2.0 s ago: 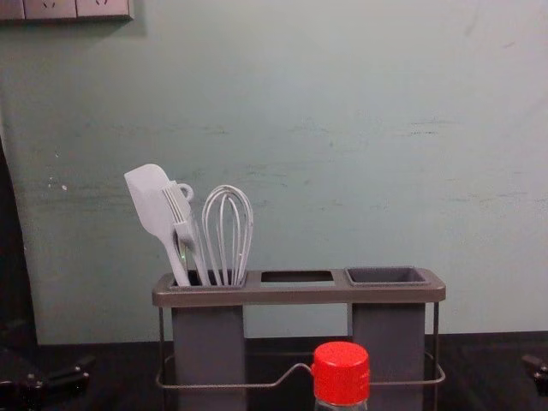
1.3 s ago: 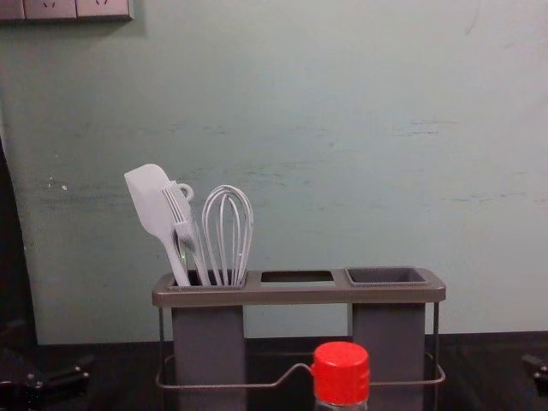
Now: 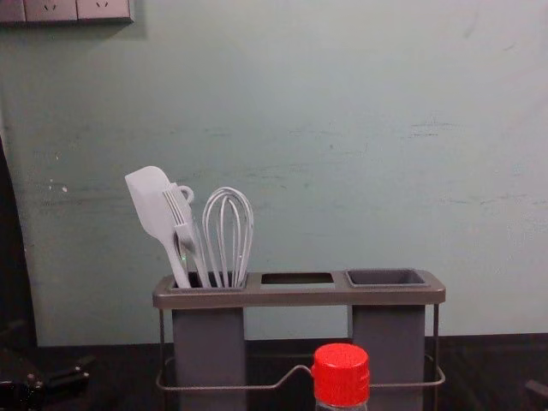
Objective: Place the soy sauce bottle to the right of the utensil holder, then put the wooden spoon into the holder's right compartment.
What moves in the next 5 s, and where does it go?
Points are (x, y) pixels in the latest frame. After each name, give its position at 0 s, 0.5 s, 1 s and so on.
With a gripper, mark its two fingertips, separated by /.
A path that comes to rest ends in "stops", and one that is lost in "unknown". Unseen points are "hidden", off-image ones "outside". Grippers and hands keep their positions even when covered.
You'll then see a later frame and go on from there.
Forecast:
soy sauce bottle with red cap: (341, 394) (341, 394) (341, 394) (341, 394) (342, 393) (356, 381) (377, 360) (452, 348) (535, 351) (546, 383) (543, 373)
robot's right gripper: (536, 394)/outside outside/(545, 352) outside/(432, 363) outside/(354, 347) (283, 385)/(334, 346) (310, 363)/(343, 340) (325, 314)/(359, 295) (399, 290)/(429, 274) (515, 278)/(543, 263) (546, 278)/outside (545, 276)/outside

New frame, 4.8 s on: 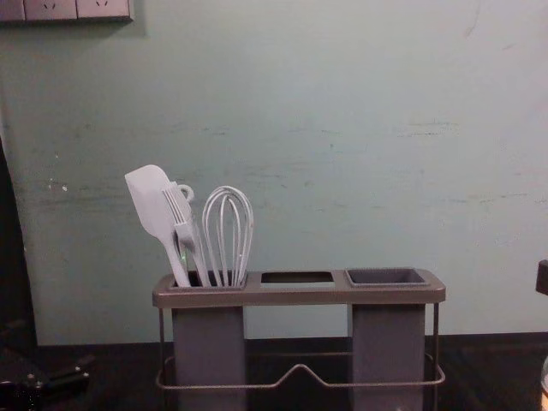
soy sauce bottle with red cap: (545, 382) (541, 360) (534, 336) (506, 336) (495, 342) (496, 348) (486, 350) (478, 350) stops
robot's right gripper: (545, 277)/outside (530, 276)/outside (511, 251)/(535, 241) (487, 249)/(510, 242) (479, 258)/(502, 252) (478, 266)/(501, 261) (468, 270)/(502, 262) (478, 234)/(539, 219) (475, 239)/(542, 216) (436, 374)/(502, 329) outside/(483, 404)

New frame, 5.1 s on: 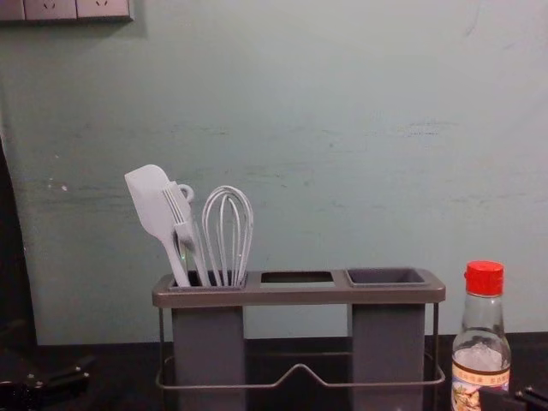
robot's right gripper: outside/(483, 402) outside/(481, 409) outside outside outside outside outside outside outside (416, 346)/(468, 315) (436, 245)/(493, 218)

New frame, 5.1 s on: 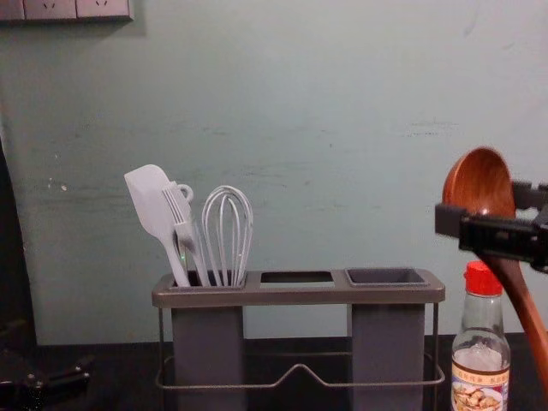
wooden spoon: (505, 267) (507, 260) (504, 249) (471, 207) (408, 128) (391, 117) (384, 148) (380, 190) (377, 231) (374, 240) (374, 248)
robot's right gripper: (442, 224)/(500, 197) (447, 207)/(507, 181) (447, 207)/(506, 181) (410, 145)/(466, 121) (355, 57)/(411, 42) (353, 45)/(407, 39) (349, 101)/(399, 94) (352, 146)/(401, 134) (347, 171)/(394, 158) (343, 181)/(390, 167) (344, 189)/(391, 174)

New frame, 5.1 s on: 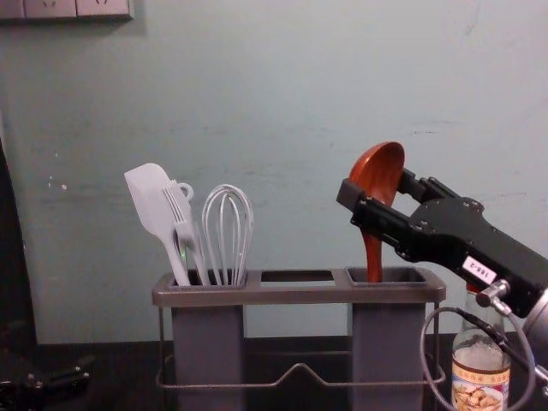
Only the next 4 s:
wooden spoon: (374, 250) (374, 284) (367, 288) stops
robot's right gripper: (344, 190)/(391, 175) (345, 190)/(401, 173) (352, 178)/(409, 162) (421, 125)/(480, 114) (532, 159)/outside (530, 306)/outside (522, 317)/outside stops

